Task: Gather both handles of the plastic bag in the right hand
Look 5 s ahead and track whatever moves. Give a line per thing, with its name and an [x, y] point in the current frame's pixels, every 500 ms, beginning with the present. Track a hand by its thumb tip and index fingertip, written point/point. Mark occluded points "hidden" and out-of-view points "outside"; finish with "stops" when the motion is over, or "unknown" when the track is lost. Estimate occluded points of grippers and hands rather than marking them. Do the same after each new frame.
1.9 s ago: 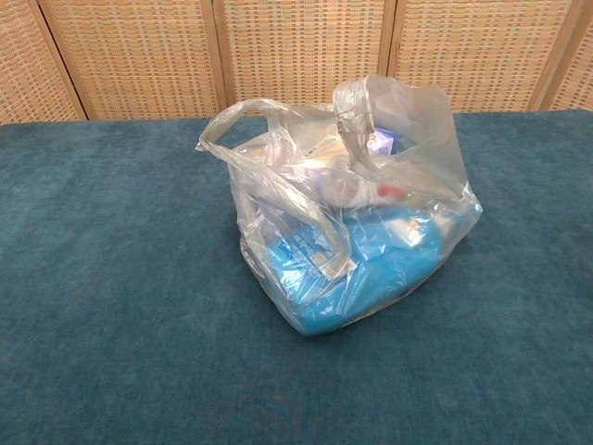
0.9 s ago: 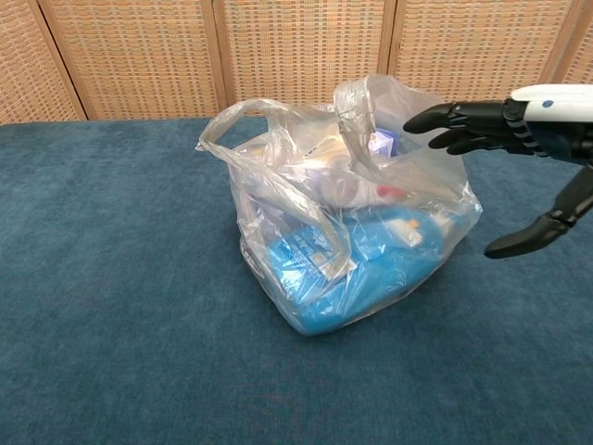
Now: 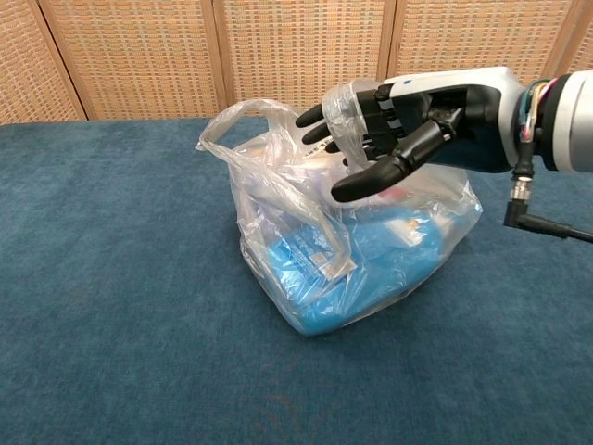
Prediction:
clear plastic bag with groceries: [343, 208] [342, 203] [339, 198] [335, 196] stops
left robot hand: outside outside outside outside outside outside [113, 167]/[152, 111] [179, 187]/[210, 147] [210, 174]/[226, 154] [214, 158]/[217, 145] [221, 118]/[210, 114]
right robot hand: [334, 193]/[296, 122] [296, 70]/[271, 66] [303, 13]/[267, 16] [296, 0]/[253, 0] [309, 0]/[262, 0] [332, 0]/[282, 0] [355, 0]/[304, 0] [363, 0]/[313, 0] [363, 0]/[315, 0] [367, 0]/[318, 0] [370, 0]/[320, 0]

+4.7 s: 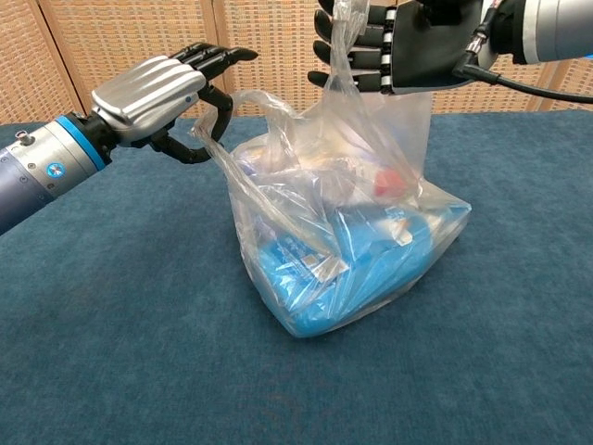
clear plastic bag with groceries: [338, 194] [335, 191] [333, 187] [329, 182] [326, 179] [326, 179] [327, 180] [330, 183] [335, 183] [334, 180] [334, 177]
left robot hand: [215, 150]/[214, 140] [225, 97]/[208, 97] [228, 62]/[203, 69] [221, 24]/[194, 33] [219, 7]/[194, 9] [232, 22]/[208, 1] [243, 46]/[217, 0] [276, 31]/[245, 0] outside outside outside
right robot hand: [369, 0]/[320, 0] [370, 0]/[320, 0] [374, 0]/[325, 0] [370, 0]/[321, 5] [370, 0]/[320, 6] [373, 0]/[323, 4] [372, 0]/[322, 4] [371, 0]/[321, 6] [377, 0]/[328, 6] [372, 0]/[321, 1] [354, 0]/[299, 0]

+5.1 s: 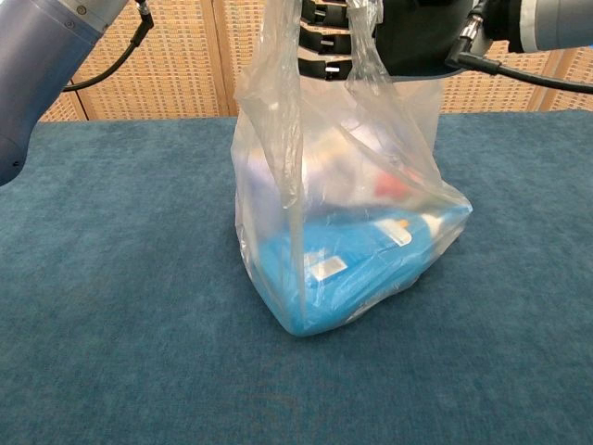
clear plastic bag with groceries: [334, 176] [330, 177] [325, 174] [317, 171] [318, 171] [317, 170] [318, 168] [323, 170] [325, 175] [328, 178] [330, 174]
right robot hand: [350, 0]/[295, 0] [328, 0]/[269, 0] [296, 0]/[233, 0] [280, 0]/[221, 0] [287, 0]/[231, 0] [284, 0]/[226, 0] [287, 0]/[227, 0] [298, 0]/[235, 0] [293, 0]/[230, 0] [303, 0]/[247, 0] [322, 0]/[276, 0]

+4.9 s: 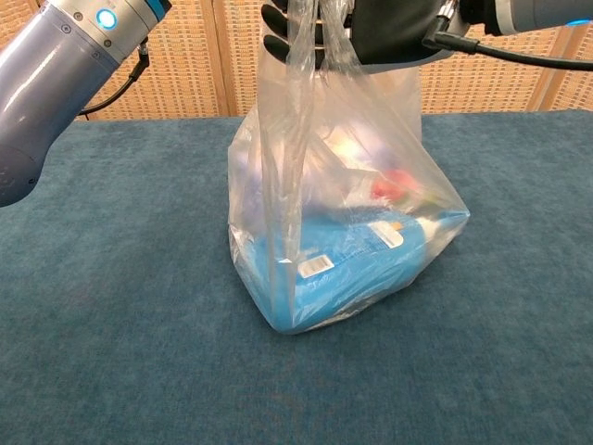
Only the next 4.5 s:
clear plastic bag with groceries: [330, 175] [330, 170] [330, 167] [332, 168] [332, 166] [323, 162] [318, 167] [315, 170] [310, 158] [275, 128]
left robot hand: outside outside [256, 21]/[244, 0] [227, 3]/[208, 0] outside [45, 29]/[37, 0] outside outside outside outside
right robot hand: [320, 0]/[271, 0] [331, 0]/[297, 0] [339, 0]/[315, 0] [335, 0]/[313, 0] [330, 0]/[310, 0] [298, 0]/[275, 0] [300, 0]/[274, 0] [307, 0]/[277, 0] [320, 0]/[291, 0] outside

